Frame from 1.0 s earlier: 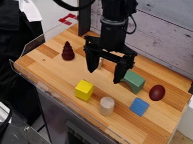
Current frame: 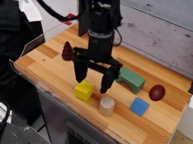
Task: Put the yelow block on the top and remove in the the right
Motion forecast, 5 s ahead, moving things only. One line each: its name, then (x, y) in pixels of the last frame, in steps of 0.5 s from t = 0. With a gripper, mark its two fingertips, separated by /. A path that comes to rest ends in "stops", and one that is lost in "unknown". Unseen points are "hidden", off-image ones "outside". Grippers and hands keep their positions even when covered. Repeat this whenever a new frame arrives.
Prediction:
yellow cube: (84, 90) (84, 90) (84, 90) (84, 90) (84, 90) (93, 65) (102, 43) (98, 47) (97, 50) (98, 52) (98, 53)
black robot gripper: (79, 82)/(103, 93) (75, 86)/(99, 96) (72, 85)/(96, 95) (71, 89)/(93, 98) (74, 93)/(91, 99) (83, 67)/(100, 73) (92, 46)/(109, 51) (89, 49)/(105, 54) (88, 52)/(103, 56) (87, 50)/(105, 55) (86, 47)/(107, 52)

